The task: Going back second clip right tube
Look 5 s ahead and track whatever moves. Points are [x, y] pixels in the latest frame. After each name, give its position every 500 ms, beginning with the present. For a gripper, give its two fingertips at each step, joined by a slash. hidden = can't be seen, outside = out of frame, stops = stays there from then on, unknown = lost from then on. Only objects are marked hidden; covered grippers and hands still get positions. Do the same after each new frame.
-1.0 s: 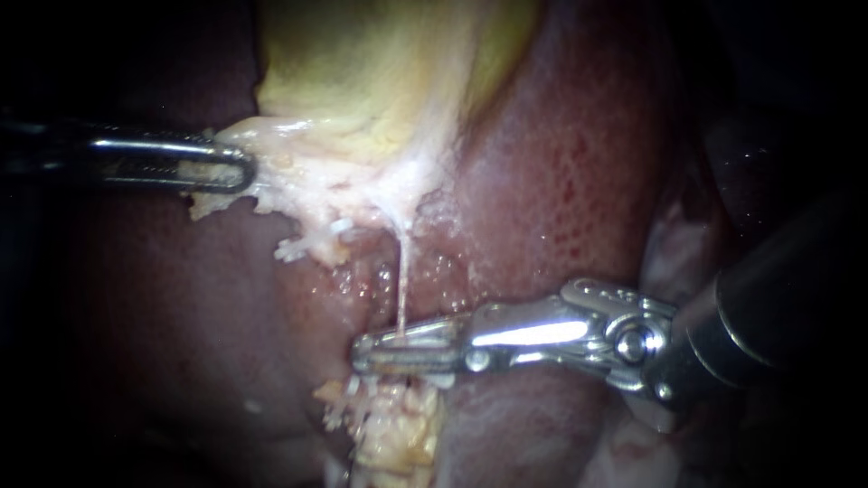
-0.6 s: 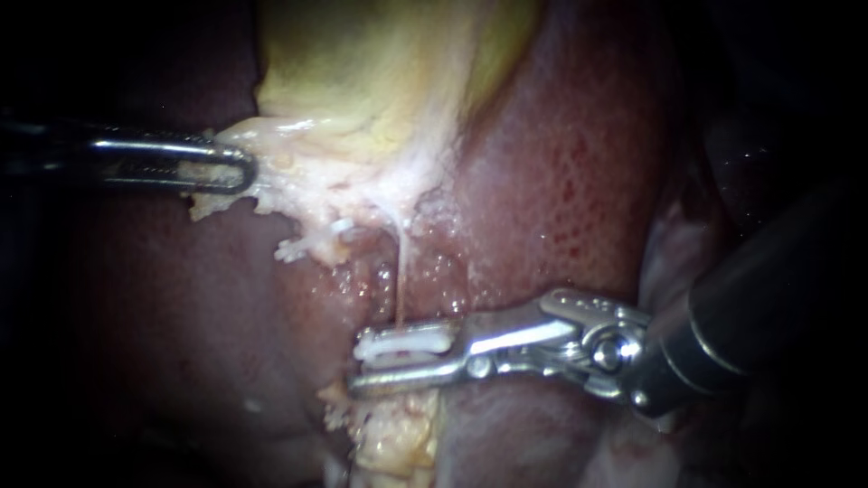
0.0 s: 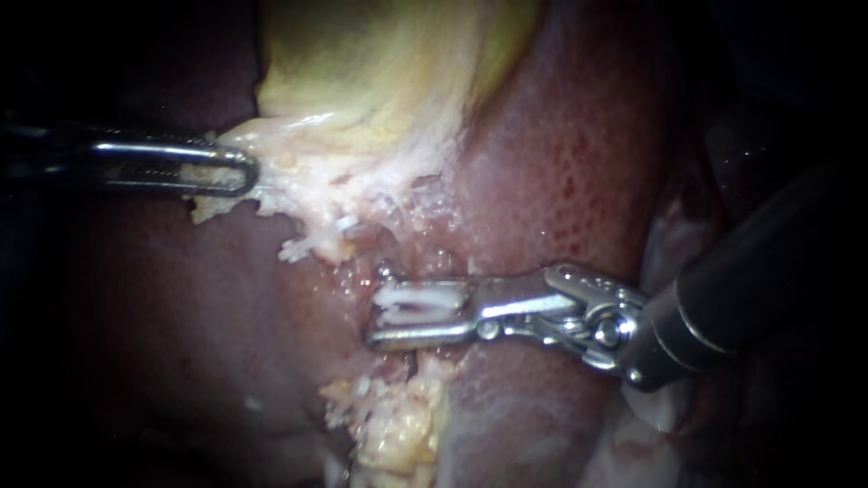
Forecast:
white surgical clip: [420, 293] [416, 287] [408, 301] [404, 302] [400, 310] [411, 309] [431, 301] [460, 295] [461, 289] [434, 298] [408, 308]
white surgical clip: [419, 312] [420, 306] [410, 324] [404, 326] [401, 335] [413, 331] [431, 326] [459, 323] [459, 317] [433, 325] [409, 333]
thin tissue tube: [414, 297] [418, 296] [415, 296] [410, 296] [406, 297] [412, 297] [425, 292] [449, 284] [449, 282] [428, 289] [409, 297]
right gripper: [377, 285]/[369, 339] [412, 279]/[397, 328] [454, 268]/[441, 323] [439, 270]/[419, 324] [406, 281]/[389, 339] [391, 294]/[377, 356] [418, 281]/[403, 347] [450, 263]/[446, 340] [452, 255]/[447, 333] [419, 272]/[410, 348] [387, 292]/[375, 363]

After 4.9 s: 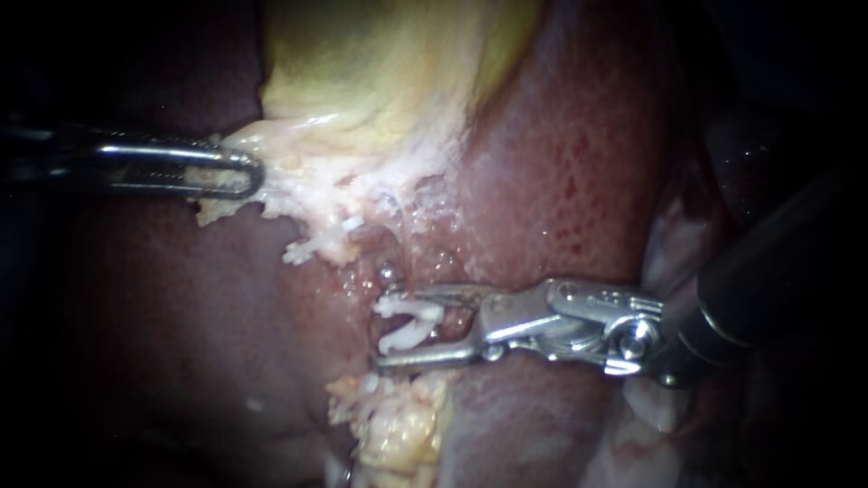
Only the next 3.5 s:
white surgical clip: [408, 308] [408, 308] [414, 305] [428, 299] [420, 298] [413, 301] [414, 302] [423, 301]
white surgical clip: [408, 333] [412, 332] [417, 329] [427, 325] [420, 324] [413, 326] [412, 327] [421, 325]
left gripper: [262, 178]/[256, 169] [264, 178]/[259, 169] [265, 178]/[260, 169] [264, 178]/[259, 169] [263, 178]/[258, 169] [261, 178]/[256, 169] [261, 178]/[256, 169] [283, 185]/[277, 177]
right gripper: [388, 291]/[376, 363] [384, 296]/[371, 364] [393, 292]/[377, 358] [420, 277]/[397, 342] [436, 258]/[420, 321] [466, 248]/[463, 323] [508, 236]/[511, 321] [532, 229]/[536, 317]

